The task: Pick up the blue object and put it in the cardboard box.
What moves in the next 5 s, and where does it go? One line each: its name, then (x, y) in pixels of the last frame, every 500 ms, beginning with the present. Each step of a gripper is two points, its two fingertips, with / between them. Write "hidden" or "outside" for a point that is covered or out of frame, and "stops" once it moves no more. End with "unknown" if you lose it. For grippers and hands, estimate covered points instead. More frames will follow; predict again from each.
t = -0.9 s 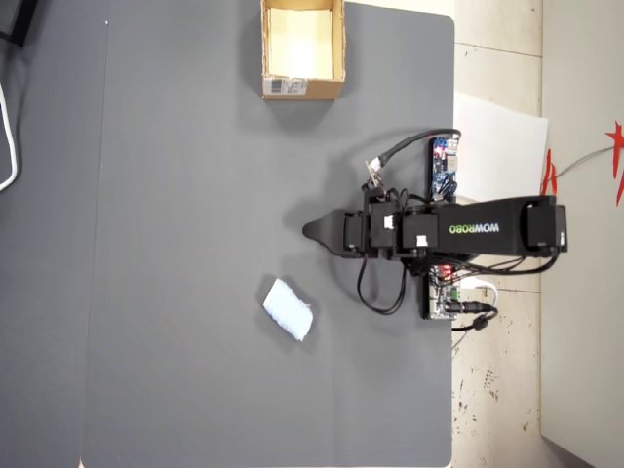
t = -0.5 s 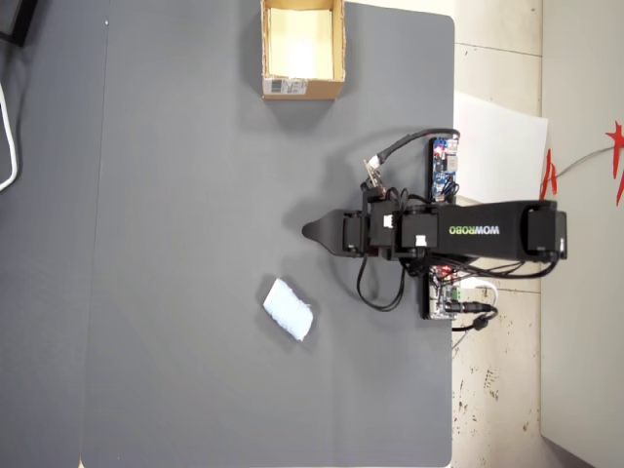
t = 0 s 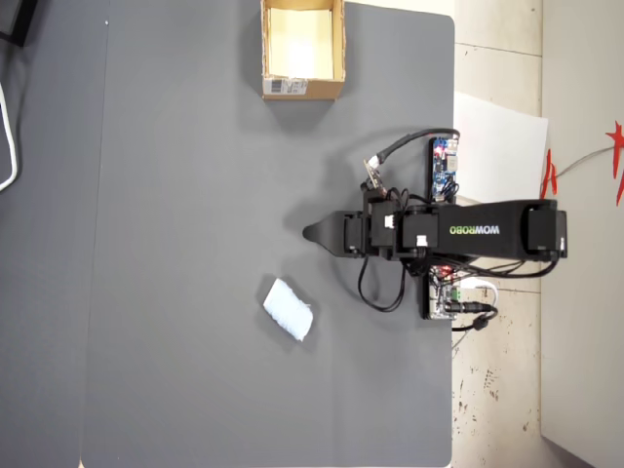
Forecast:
light blue sponge: (289, 309) (289, 309) (289, 309) (289, 309) (289, 309) (282, 308) (275, 284) (286, 236) (300, 152) (301, 95) (297, 69)
black robot gripper: (303, 232)/(309, 233) (303, 241)/(309, 239) (308, 275)/(321, 251) (313, 292)/(326, 258) (295, 319)/(310, 281) (277, 324)/(294, 295) (266, 293)/(286, 276) (274, 235)/(292, 232) (293, 136)/(303, 158) (299, 91)/(306, 122) (296, 96)/(303, 123)

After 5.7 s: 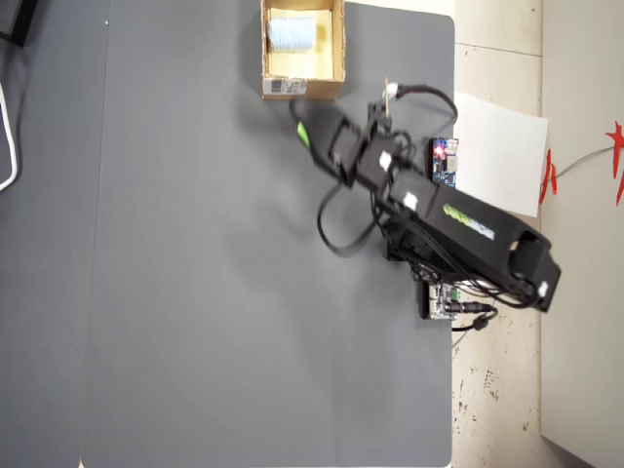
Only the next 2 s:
black robot gripper: (292, 102)/(299, 124) (297, 201)/(304, 207) (300, 222)/(306, 224) stops

